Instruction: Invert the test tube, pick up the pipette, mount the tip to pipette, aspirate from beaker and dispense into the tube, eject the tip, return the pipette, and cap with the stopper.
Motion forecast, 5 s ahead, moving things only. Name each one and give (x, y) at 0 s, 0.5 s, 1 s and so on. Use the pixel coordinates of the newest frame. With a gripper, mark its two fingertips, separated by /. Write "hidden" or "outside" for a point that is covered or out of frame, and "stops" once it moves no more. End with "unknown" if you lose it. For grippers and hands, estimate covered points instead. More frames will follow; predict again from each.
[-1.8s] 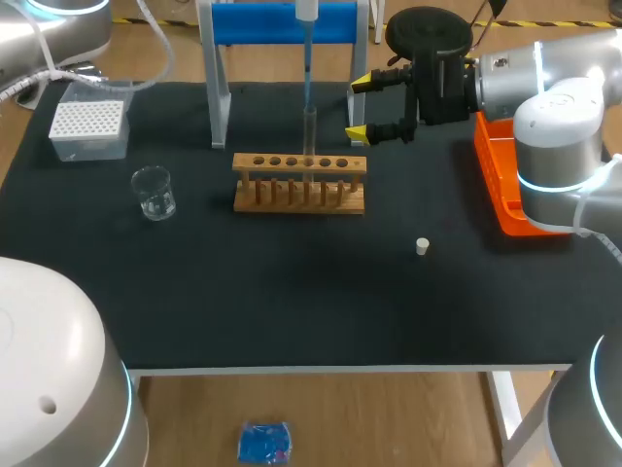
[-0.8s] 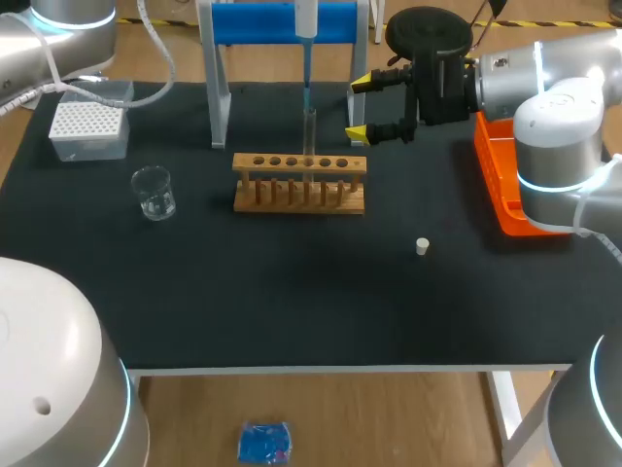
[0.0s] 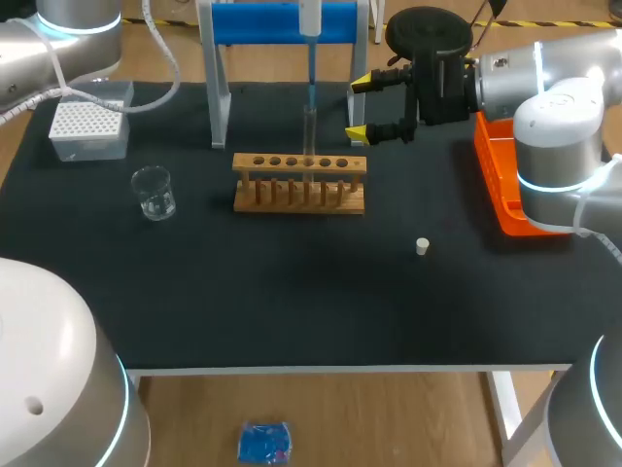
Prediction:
white and blue pipette: (311, 24) (312, 29) (309, 34) (308, 37) (306, 40) (306, 43) (306, 45) (308, 48) stops
robot's left gripper: outside outside outside outside outside outside/(314, 6) outside/(315, 7) (317, 2)/(315, 10) stops

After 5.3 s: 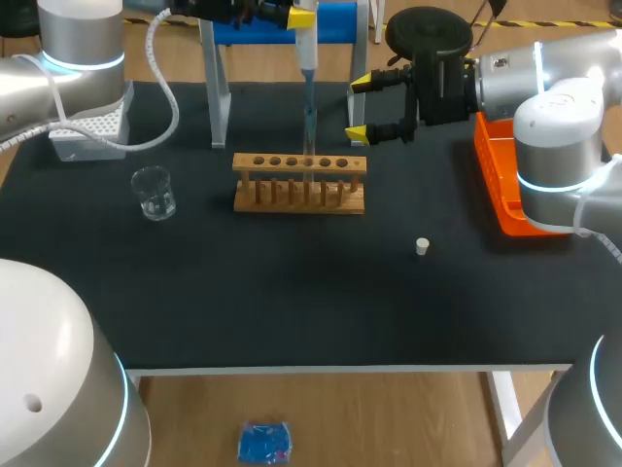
robot's right gripper: (344, 131)/(348, 92) (344, 131)/(348, 92) (368, 80)/(378, 35) outside outside outside outside outside outside outside outside

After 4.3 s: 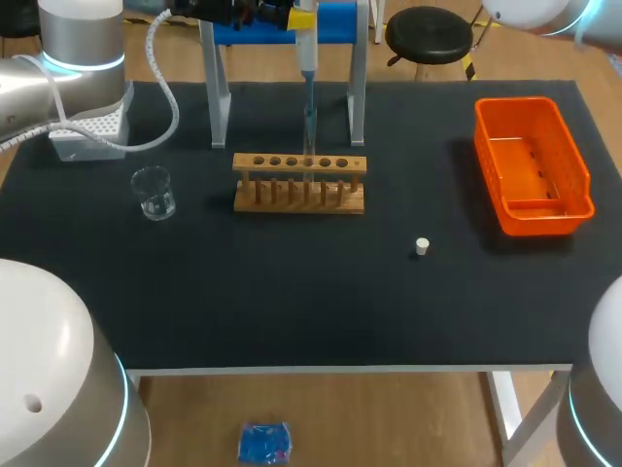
robot's right gripper: outside outside outside outside outside outside (378, 23)/outside (377, 95)/(386, 57) (357, 125)/(364, 91) (348, 135)/(354, 101) (349, 134)/(355, 101)

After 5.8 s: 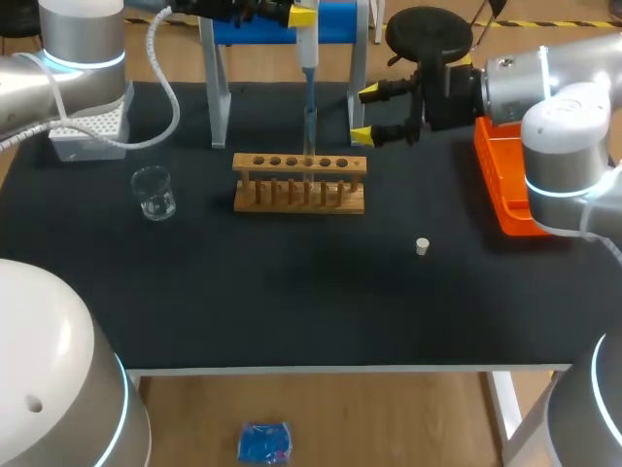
white and blue pipette: (308, 51) (310, 44) (310, 37) (314, 27) (317, 17) (285, 17) (270, 55) (282, 117) (300, 126) (304, 137) (307, 143)
robot's left gripper: (318, 5)/(316, 13) outside/(319, 6) outside outside outside outside (248, 5)/(245, 16) (295, 82)/(292, 94) (314, 91)/(312, 102) (311, 97)/(312, 106) (313, 100)/(317, 109)

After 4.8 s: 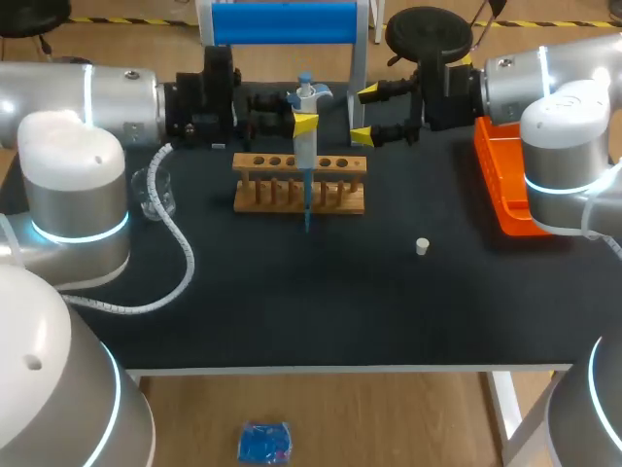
robot's right gripper: (348, 134)/(354, 101) (348, 134)/(354, 101) (348, 134)/(354, 101) (355, 136)/(359, 100) (369, 176)/(362, 132) (324, 163)/(318, 125) (298, 158)/(293, 122) (294, 153)/(290, 125) (292, 151)/(288, 121) (290, 142)/(287, 123) (290, 136)/(288, 126)

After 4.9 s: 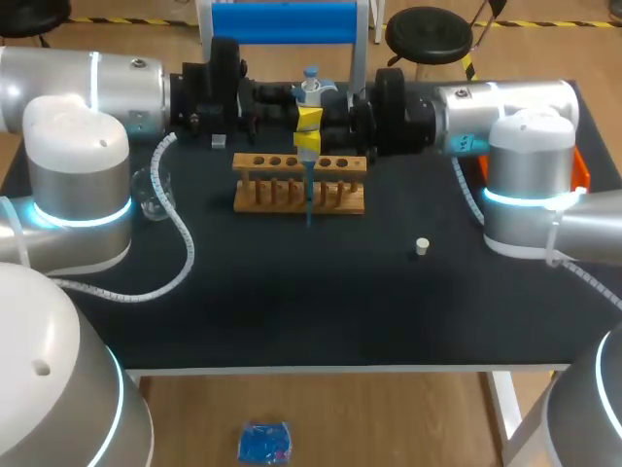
white and blue pipette: (309, 138) (312, 137) (321, 131) (386, 101) (484, 79) (541, 86) (566, 101) (565, 104) stops
robot's left gripper: (318, 101)/(322, 111) (319, 100)/(323, 110) (317, 92)/(326, 120) (316, 88)/(327, 124) (315, 88)/(327, 124) (315, 88)/(327, 124) (315, 88)/(327, 124) (315, 88)/(327, 124) (315, 88)/(327, 124) (338, 59)/(350, 98) outside/(452, 30)
robot's right gripper: (290, 137)/(288, 126) (292, 135)/(290, 124) (295, 135)/(293, 125) (360, 95)/(358, 85) (473, 69)/(472, 59) (543, 83)/(542, 74) (551, 95)/(549, 86) stops

